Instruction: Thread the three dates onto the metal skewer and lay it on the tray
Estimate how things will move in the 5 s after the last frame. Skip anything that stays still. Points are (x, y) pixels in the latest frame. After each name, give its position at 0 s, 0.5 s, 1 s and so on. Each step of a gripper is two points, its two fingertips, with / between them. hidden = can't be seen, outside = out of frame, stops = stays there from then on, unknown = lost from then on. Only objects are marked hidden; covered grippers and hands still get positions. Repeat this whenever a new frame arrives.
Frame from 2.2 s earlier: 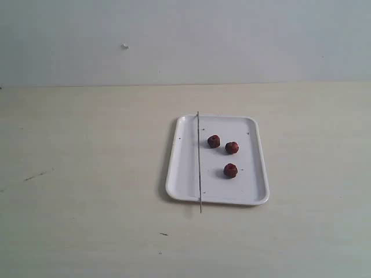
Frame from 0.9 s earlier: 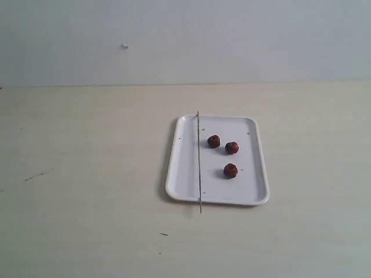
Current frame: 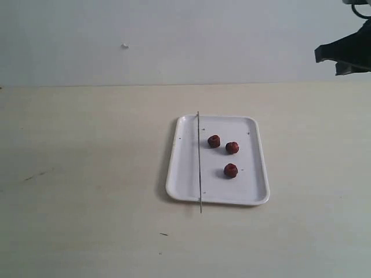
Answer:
thin metal skewer: (199, 162) (199, 162) (199, 162) (199, 162) (199, 162) (201, 161) (176, 129) (121, 112) (100, 109) (106, 104) (107, 103)
robot's left gripper: outside outside outside (112, 93)/(112, 93) (185, 155)/(208, 162) (197, 180)/(202, 181) (157, 128)/(158, 128) (107, 131)/(108, 131) (94, 120)/(95, 121) (96, 119)/(97, 119) (97, 118)/(98, 119)
robot's right gripper: (337, 71)/(337, 71) (312, 66)/(312, 66) (309, 58)/(310, 58) (307, 65)/(307, 65) (307, 66)/(307, 66) (306, 67)/(306, 67) (291, 84)/(291, 84) (237, 88)/(242, 87) (219, 136)/(237, 130) (211, 133)/(228, 127) (209, 146)/(225, 136)

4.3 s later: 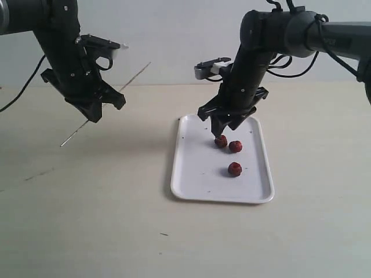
thin metal skewer: (106, 104) (106, 103) (107, 103) (108, 103) (117, 107) (133, 114) (149, 119) (156, 119) (157, 119) (164, 119) (174, 115)
robot's left gripper: (96, 119)/(97, 120) (97, 118)/(98, 119) (97, 118)/(99, 119) (98, 118)/(99, 119) (103, 120)/(104, 120) (127, 140)/(128, 140) (135, 140)/(136, 141) (134, 137)/(135, 138) (135, 132)/(135, 133) (145, 133)/(145, 134) (152, 131)/(153, 132)
robot's right gripper: (214, 136)/(231, 129) (209, 144)/(225, 135) (210, 151)/(226, 142) (214, 150)/(224, 145) (226, 129)/(236, 124) (243, 90)/(252, 93) (234, 83)/(240, 88) (233, 82)/(239, 87) (232, 81)/(239, 87) (231, 79)/(238, 86) (230, 75)/(236, 82)

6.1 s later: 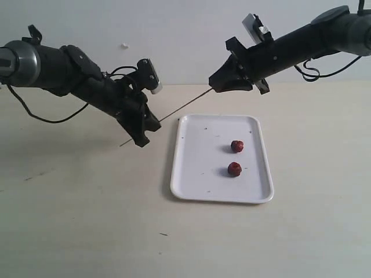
thin metal skewer: (179, 109) (183, 106) (173, 75) (158, 59) (145, 61) (144, 63) (143, 64) stops
dark red date: hidden (217, 83) (198, 35) (179, 12) (169, 19) (169, 23) (167, 26) (167, 28) stops
robot's left gripper: (159, 127)/(160, 128) (162, 125)/(162, 126) (164, 90)/(164, 91) (158, 81)/(159, 81) (137, 86)/(138, 87) (135, 89)/(136, 89) (133, 90)/(134, 90) stops
robot's right gripper: (208, 82)/(215, 89) (204, 71)/(220, 88) (252, 68)/(272, 70) (237, 120)/(258, 110) (227, 145)/(250, 135) (233, 145)/(243, 124) (234, 152)/(236, 131) (233, 159)/(234, 139) (235, 158)/(235, 138) (237, 157)/(237, 143) (235, 154)/(238, 146)

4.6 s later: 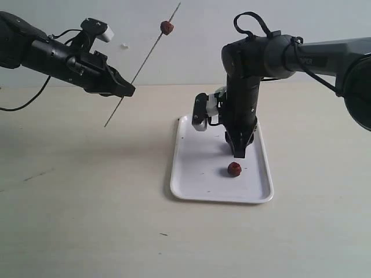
thin metal skewer: (143, 64) (144, 67) (149, 73) (161, 96) (172, 119) (180, 123) (186, 121) (188, 119) (190, 117) (190, 115) (189, 113)
dark red date: (167, 28) (168, 31) (174, 36) (186, 59) (198, 83) (206, 88) (210, 85) (212, 83) (213, 80) (210, 79) (208, 79)
robot's left gripper: (133, 90)/(133, 91) (133, 92)/(134, 93) (142, 96)/(143, 97) (149, 111)/(149, 111) (169, 144)/(170, 144) (172, 144)/(173, 144) (179, 143)/(180, 143) (181, 141)/(182, 141) (183, 139)/(184, 139) (185, 135)/(186, 135) (188, 131)/(189, 131)
robot's right gripper: (237, 156)/(237, 144) (235, 153)/(239, 145) (235, 127)/(244, 126) (228, 85)/(236, 90) (222, 58)/(228, 65) (222, 55)/(228, 62) (221, 55)/(226, 63) (220, 56)/(225, 63) (216, 58)/(222, 65) (205, 63)/(211, 69) (202, 71)/(209, 77)

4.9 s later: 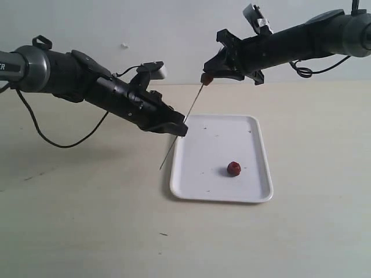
thin metal skewer: (189, 113) (191, 114) (172, 98) (168, 99) (155, 96) (155, 97) (158, 108) (156, 130) (172, 131) (180, 130) (185, 128)
dark red date: (207, 79) (210, 82) (184, 73) (182, 74) (166, 71) (167, 72) (176, 85) (180, 115) (196, 117) (203, 118) (209, 115)
dark red date: hidden (216, 73) (189, 64) (187, 65) (170, 62) (172, 63) (183, 77) (190, 109) (206, 112) (214, 112) (220, 109)
robot's left gripper: (188, 132)/(188, 132) (189, 131)/(190, 131) (168, 122)/(169, 122) (165, 124)/(166, 124) (152, 119)/(152, 119) (152, 119)/(152, 119) (149, 130)/(149, 131) (137, 152)/(137, 152) (156, 151)/(156, 152) (158, 149)/(158, 150) (164, 149)/(164, 150)
robot's right gripper: (203, 69)/(209, 76) (199, 65)/(217, 80) (237, 93)/(256, 86) (222, 161)/(238, 142) (226, 180)/(241, 163) (228, 182)/(238, 172) (234, 148)/(241, 143) (247, 102)/(254, 104) (243, 93)/(250, 97) stops

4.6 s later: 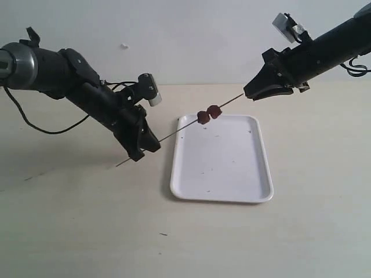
thin metal skewer: (180, 130) (186, 127) (191, 125) (197, 118) (203, 111) (199, 105) (206, 121) (214, 137) (221, 154) stops
dark red date: (203, 118) (210, 114) (217, 111) (220, 105) (221, 98) (212, 89) (216, 103) (221, 119) (226, 134) stops
dark red date: (214, 112) (221, 109) (228, 106) (229, 98) (229, 90) (218, 81) (220, 95) (224, 111) (228, 128) stops
dark red date: hidden hidden hidden hidden (251, 71) (233, 60) (232, 77) (232, 95) (233, 113) stops
robot's left gripper: (159, 149)/(159, 150) (165, 149)/(165, 150) (173, 142)/(173, 143) (186, 132)/(186, 133) (188, 129)/(188, 130) (188, 129)/(189, 129) (213, 145)/(214, 145) (220, 156)/(221, 156) (215, 161)/(227, 152) (205, 115)/(207, 113) (130, 68)/(130, 68)
robot's right gripper: (244, 93)/(250, 98) (242, 94)/(249, 98) (239, 95)/(246, 99) (231, 89)/(241, 96) (247, 72)/(263, 84) (253, 42)/(263, 49) (264, 74)/(264, 74) (273, 38)/(273, 38) (262, 38)/(262, 38) (269, 34)/(269, 34) (332, 5)/(332, 5)

